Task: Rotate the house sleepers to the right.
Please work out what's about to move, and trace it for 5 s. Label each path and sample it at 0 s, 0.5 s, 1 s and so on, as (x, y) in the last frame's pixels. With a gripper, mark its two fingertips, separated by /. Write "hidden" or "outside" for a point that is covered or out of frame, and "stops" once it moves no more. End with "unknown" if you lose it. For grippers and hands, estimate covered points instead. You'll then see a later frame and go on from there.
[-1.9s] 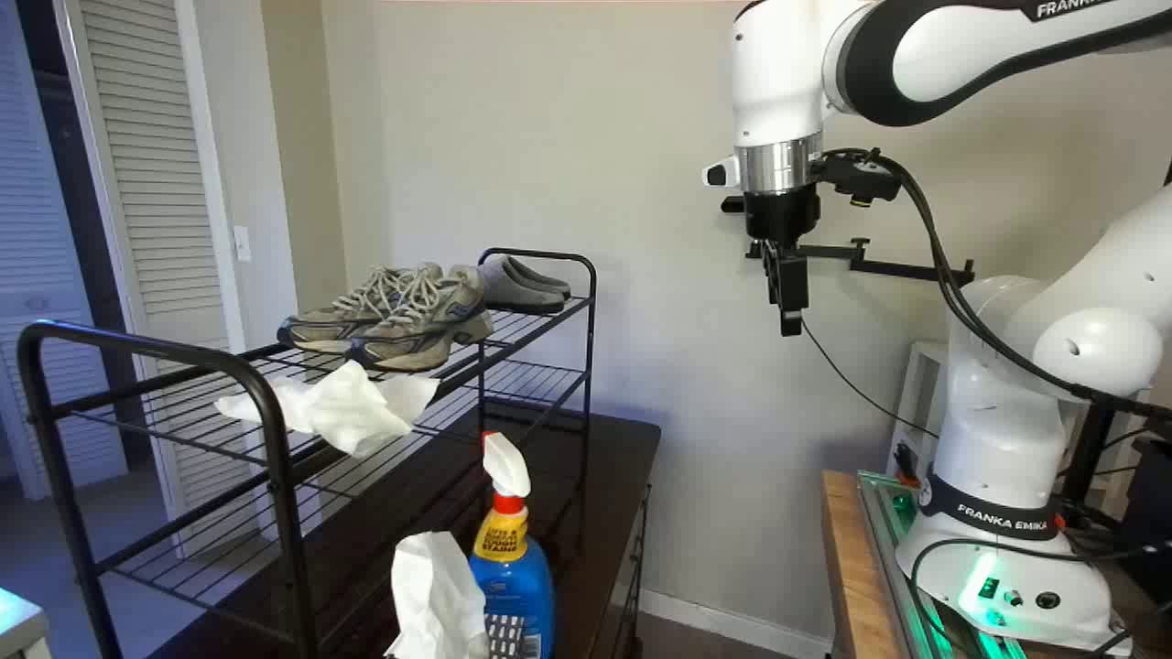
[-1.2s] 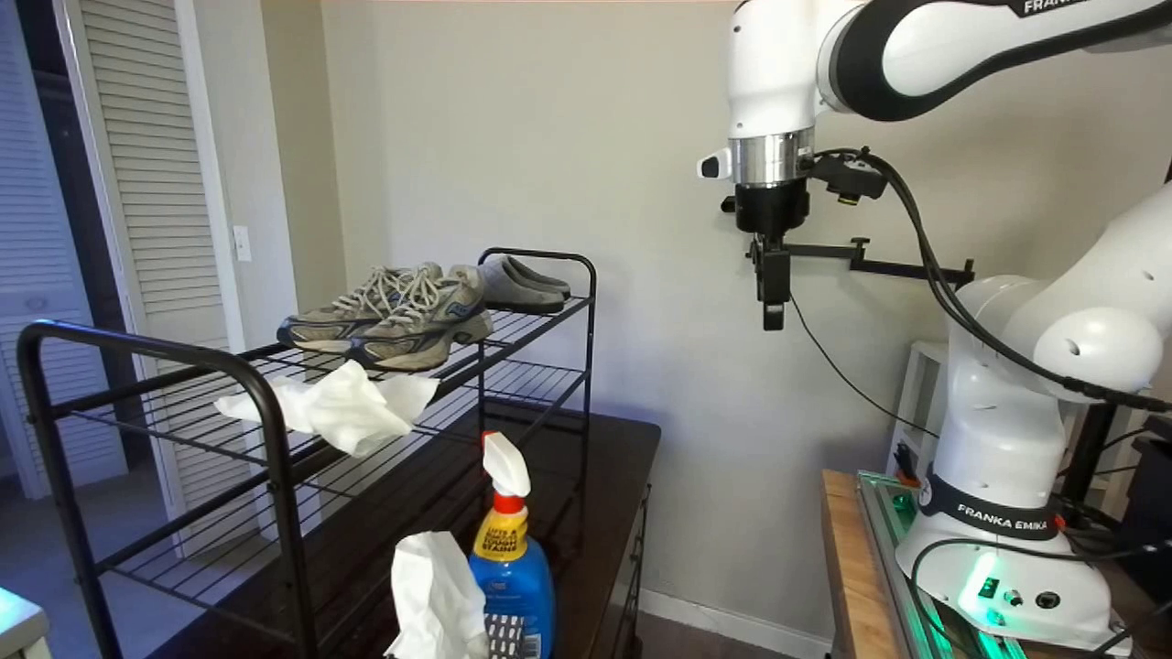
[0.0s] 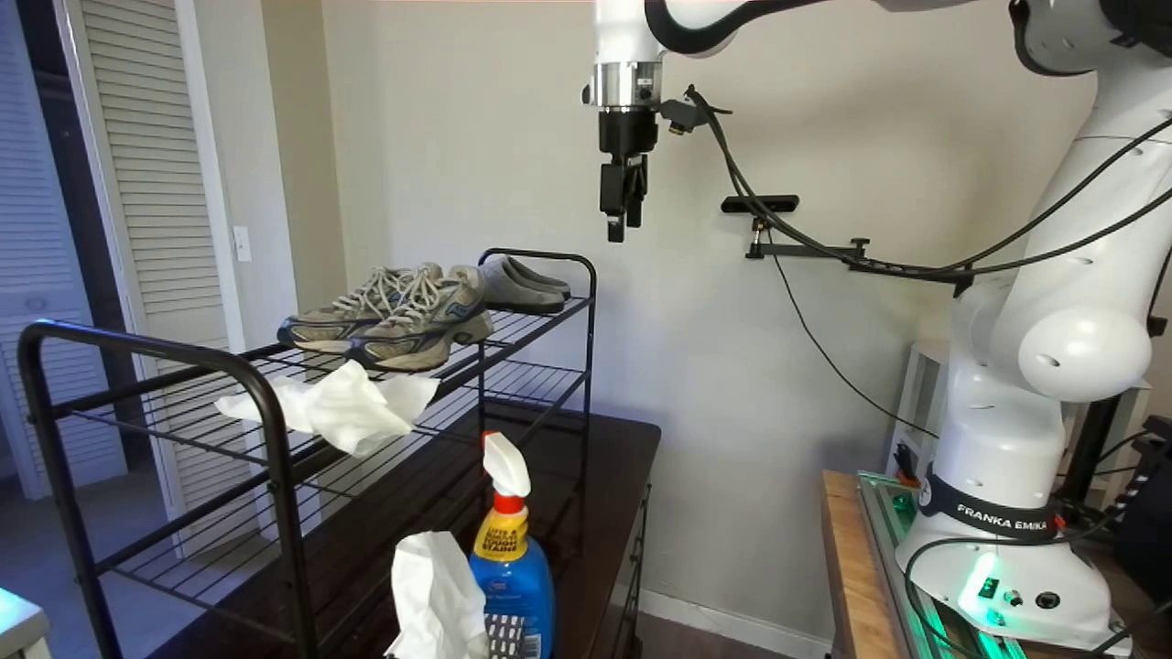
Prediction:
gripper: (633, 226)/(616, 240) (629, 234)/(620, 241) (605, 240)/(594, 241) (581, 231)/(567, 233) (576, 239)/(567, 241) (549, 251)/(536, 254) (539, 252)/(523, 256) (539, 262)/(523, 267) (535, 279)/(519, 284) (528, 275)/(512, 278) (526, 277)/(508, 280)

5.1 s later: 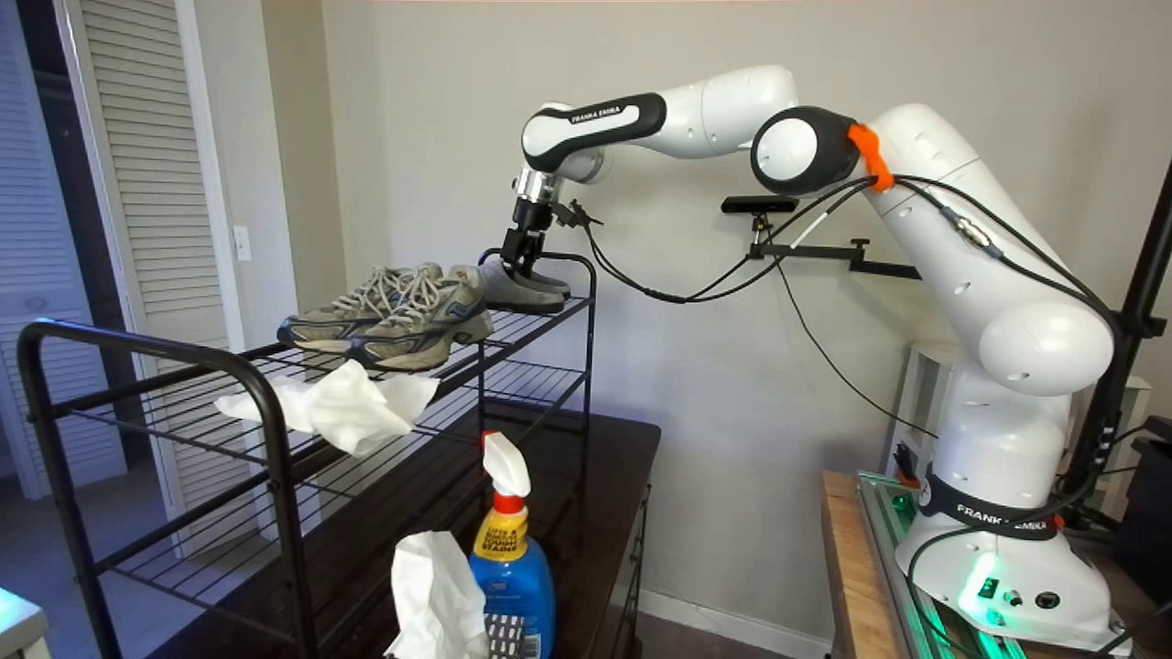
grey house slipper: (498, 289) (498, 289) (498, 287) (498, 284) (498, 264) (512, 244) (513, 247) (501, 244) (489, 242) (480, 242) (478, 258)
grey house slipper: (511, 280) (511, 280) (510, 279) (510, 277) (509, 259) (523, 240) (526, 244) (526, 245) (526, 246) (526, 250) (525, 267)
gripper: (525, 277)/(508, 281) (518, 288)/(506, 293) (507, 289)/(500, 293) (504, 291)/(502, 292) (504, 266)/(502, 266) (520, 251)/(518, 251) (520, 254)/(517, 253) (496, 247)/(492, 246) (500, 241)/(496, 239) (507, 252)/(502, 251) (509, 266)/(504, 265)

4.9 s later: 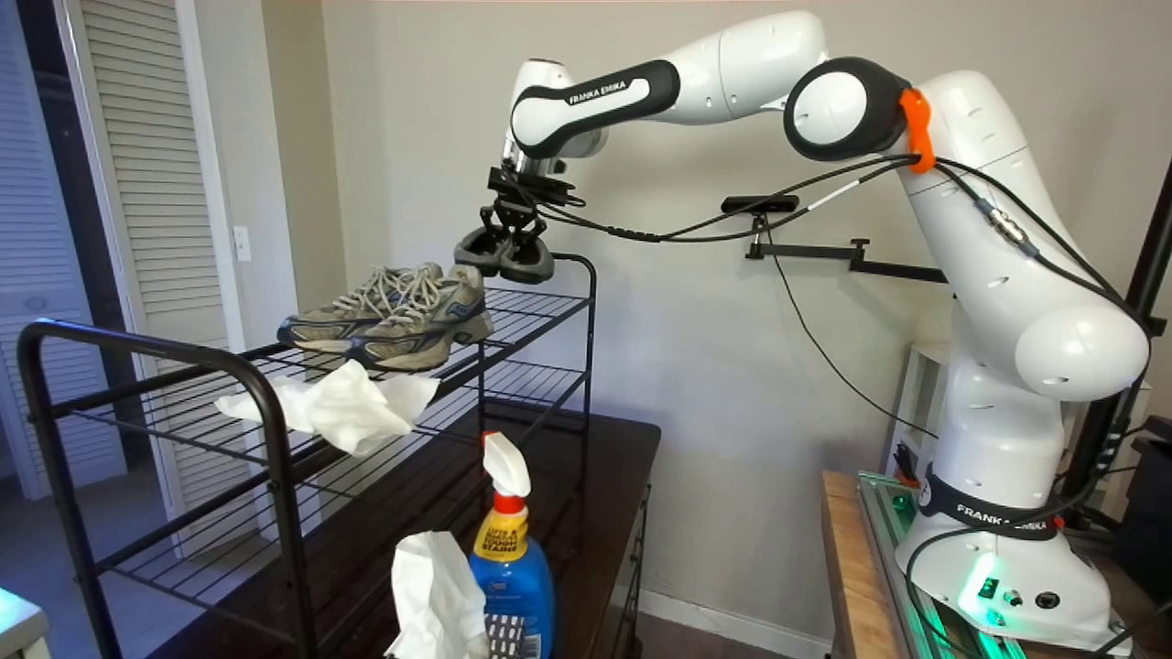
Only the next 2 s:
grey house slipper: (480, 251) (475, 278) stops
grey house slipper: (526, 260) (522, 286) stops
gripper: (508, 259)/(504, 258) (506, 286)/(502, 285) (504, 287)/(500, 286) (512, 286)/(489, 282) (512, 273)/(467, 269)

